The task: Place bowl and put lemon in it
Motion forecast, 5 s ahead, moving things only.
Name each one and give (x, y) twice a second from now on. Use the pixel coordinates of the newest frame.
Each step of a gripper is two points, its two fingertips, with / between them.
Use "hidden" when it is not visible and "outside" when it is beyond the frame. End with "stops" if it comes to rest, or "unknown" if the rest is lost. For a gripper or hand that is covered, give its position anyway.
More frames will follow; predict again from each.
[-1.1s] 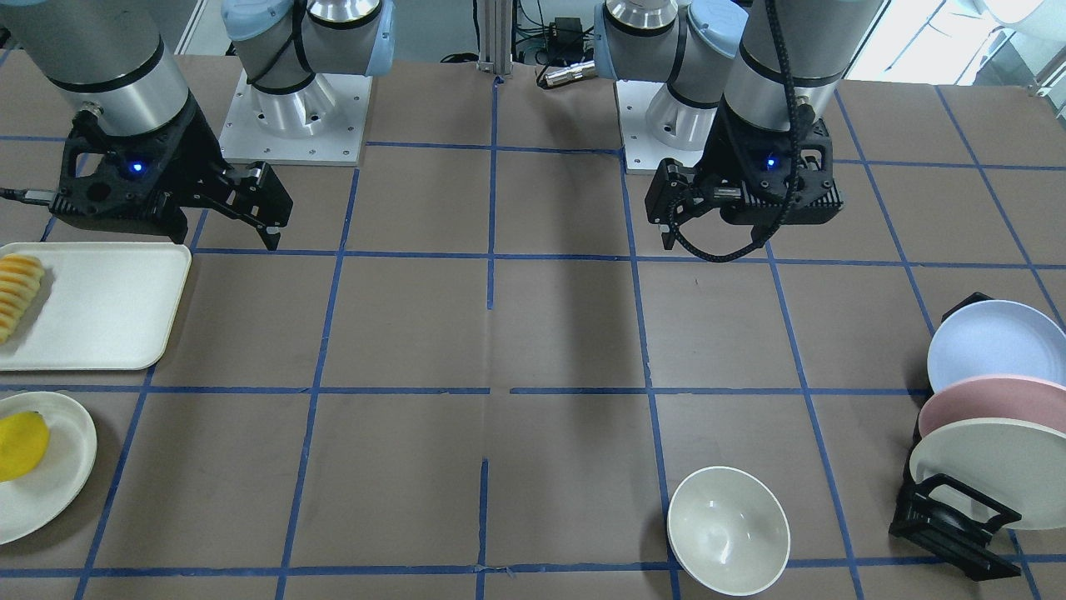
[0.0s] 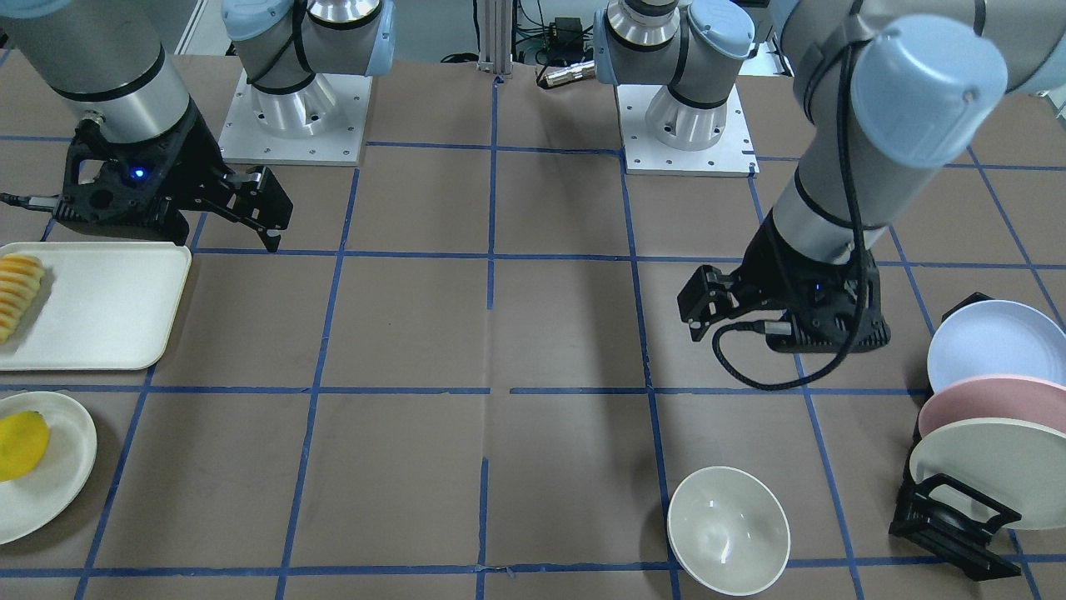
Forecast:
white bowl: (728, 530) (728, 530) (728, 530) (723, 531) (717, 531) (702, 521) (670, 487) (553, 412) (491, 373) stops
yellow lemon: (17, 445) (17, 445) (17, 445) (17, 445) (17, 445) (17, 445) (17, 445) (12, 444) (15, 429) (4, 407) (22, 386)
robot's left gripper: (776, 337)/(697, 338) (792, 469)/(717, 467) (801, 515)/(733, 510) (787, 529)/(727, 525) (756, 535)/(746, 535) (759, 535)/(759, 535) (713, 484)/(713, 484) (595, 412)/(595, 412) (543, 382)/(543, 382) (542, 384)/(542, 384) (557, 387)/(539, 386)
robot's right gripper: (274, 246)/(191, 239) (274, 248)/(191, 242) (184, 281)/(107, 264) (114, 327)/(47, 302) (63, 381)/outside (22, 421)/outside (34, 439)/outside (36, 450)/outside (39, 437)/outside (26, 417)/outside (42, 392)/outside

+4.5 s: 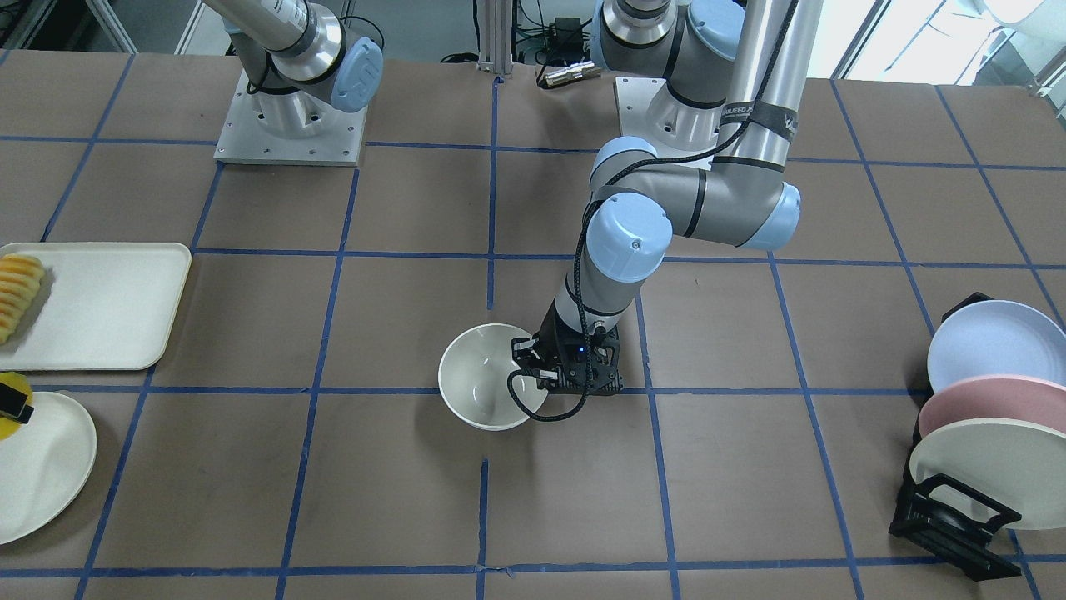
yellow lemon: (3, 405) (23, 384) (49, 364) (138, 354) (254, 348) (374, 352) (426, 368) (479, 383) (501, 390) stops
robot's left gripper: (542, 384)/(542, 384) (561, 387)/(538, 386) (638, 368)/(573, 366) (722, 313)/(645, 311) (750, 274)/(670, 271) (753, 261)/(673, 259) stops
robot's right gripper: (25, 415)/outside (46, 390)/outside (78, 372)/(28, 366) (157, 360)/(106, 353) (305, 348)/(255, 336) (421, 359)/(372, 349) (486, 382)/(439, 378) (519, 390)/(474, 388) (522, 389)/(470, 387) (507, 377)/(439, 372) (371, 345)/(295, 330)

